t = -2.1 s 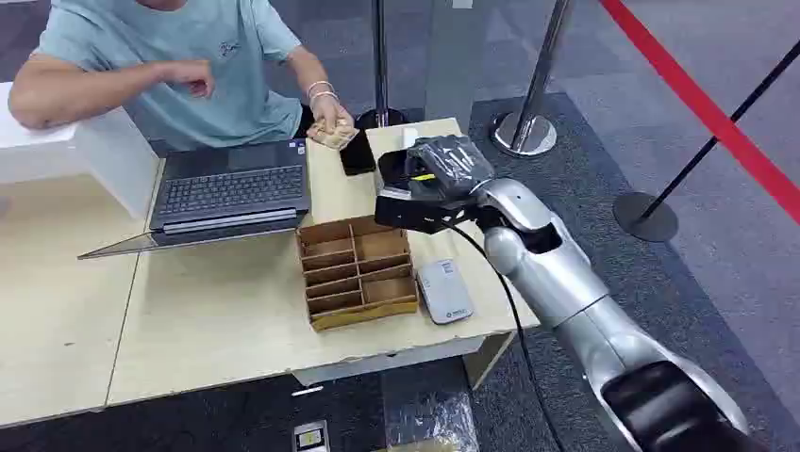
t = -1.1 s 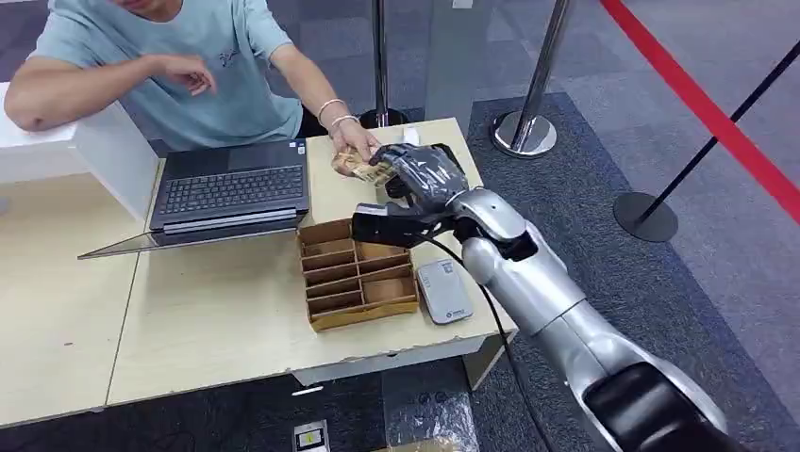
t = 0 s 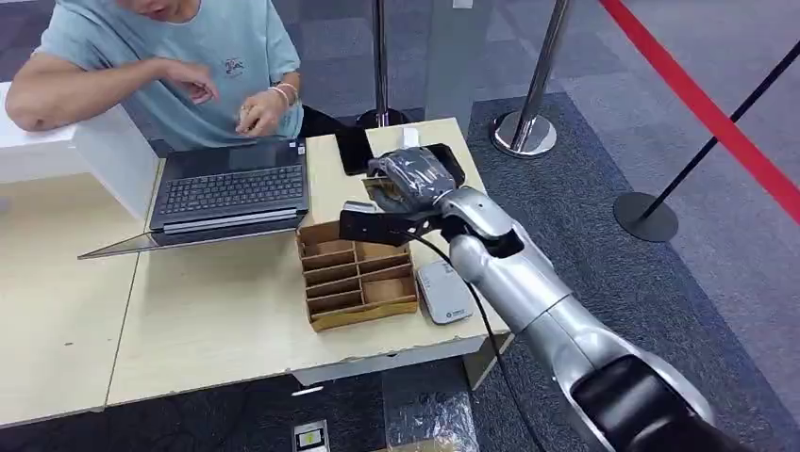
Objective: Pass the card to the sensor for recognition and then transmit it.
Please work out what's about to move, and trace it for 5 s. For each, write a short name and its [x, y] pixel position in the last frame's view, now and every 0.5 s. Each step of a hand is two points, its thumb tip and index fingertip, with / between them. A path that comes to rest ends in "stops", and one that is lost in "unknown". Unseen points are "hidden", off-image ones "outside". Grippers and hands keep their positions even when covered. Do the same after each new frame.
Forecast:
tan printed card: [385, 192] [432, 202] [454, 243] [440, 267] [432, 275] [428, 257] [403, 208] [356, 178] [319, 145] [303, 129] [302, 134]
robot hand: [380, 197]/[372, 179] [436, 207]/[429, 190] [453, 247]/[445, 231] [439, 272]/[432, 255] [434, 278]/[426, 262] [428, 262]/[421, 246] [404, 213]/[395, 193] [360, 181]/[348, 160] [322, 148]/[309, 126] [305, 134]/[287, 107] [307, 135]/[284, 102]
human hand on the left: [196, 95]/[218, 99] [198, 100]/[220, 109] [198, 103]/[219, 110] [198, 104]/[220, 112] [199, 105]/[221, 116] [197, 87]/[217, 94] [192, 17]/[200, 4] outside outside outside outside
human hand on the right: [240, 127]/[245, 134] [234, 132]/[249, 147] [237, 135]/[252, 149] [240, 136]/[255, 149] [242, 136]/[258, 149] [240, 134]/[253, 146] [227, 124]/[235, 134] [233, 110]/[237, 121] [277, 106]/[273, 116] [303, 124]/[294, 133] [277, 132]/[268, 143]

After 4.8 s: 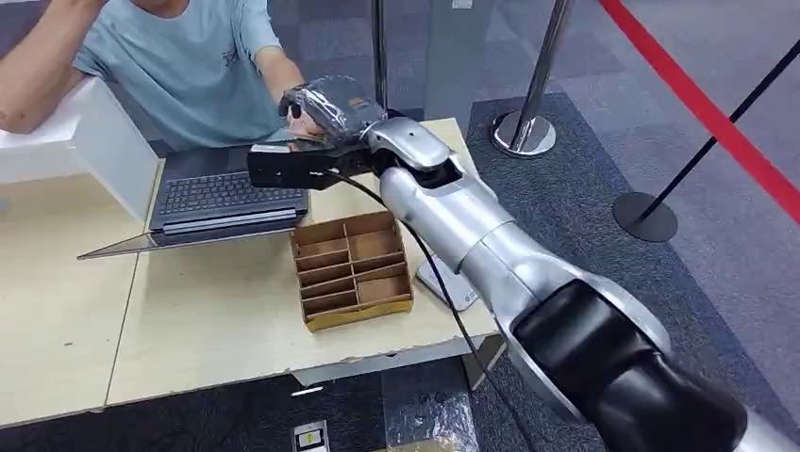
tan printed card: [302, 134] hidden hidden hidden [254, 130] hidden [380, 262] hidden hidden [371, 258] [371, 257]
robot hand: [305, 137]/[282, 107] [311, 131]/[287, 93] [329, 135]/[309, 97] [355, 153]/[336, 121] [378, 183]/[358, 159] [392, 208]/[377, 188] [392, 218]/[379, 195] [387, 228]/[370, 202] [382, 238]/[362, 208] [376, 250]/[358, 221] [374, 251]/[355, 223]
human hand on the right: [310, 130]/[298, 139] [227, 135]/[224, 150] [193, 146]/[199, 166] [216, 143]/[216, 161] [309, 156]/[296, 169] [390, 215]/[387, 233] [385, 248]/[400, 273] [316, 187]/[325, 205] [248, 126]/[250, 137] [224, 116]/[224, 127] [224, 114]/[225, 124]

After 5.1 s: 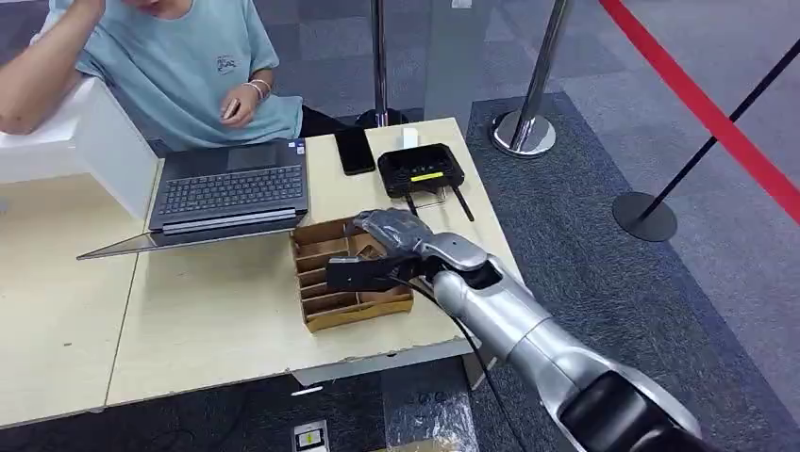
tan printed card: [371, 257] hidden hidden hidden [387, 253] [383, 239] [370, 205] [342, 149] [342, 126] [277, 115] [240, 111]
robot hand: [374, 251]/[355, 222] [379, 243]/[361, 216] [386, 241]/[371, 216] [390, 248]/[378, 227] [386, 256]/[375, 239] [381, 240]/[371, 223] [368, 205]/[356, 186] [341, 149]/[329, 127] [342, 132]/[329, 107] [345, 126]/[325, 91] [409, 97]/[392, 50]
human hand on the right: [225, 114]/[226, 124] [231, 117]/[233, 128] [258, 129]/[268, 148] [320, 203]/[340, 225] [282, 115]/[288, 135] [257, 104]/[259, 116] [245, 101]/[236, 111] [315, 106]/[321, 121] [340, 120]/[335, 132] [280, 109]/[273, 124] [233, 109]/[238, 123]

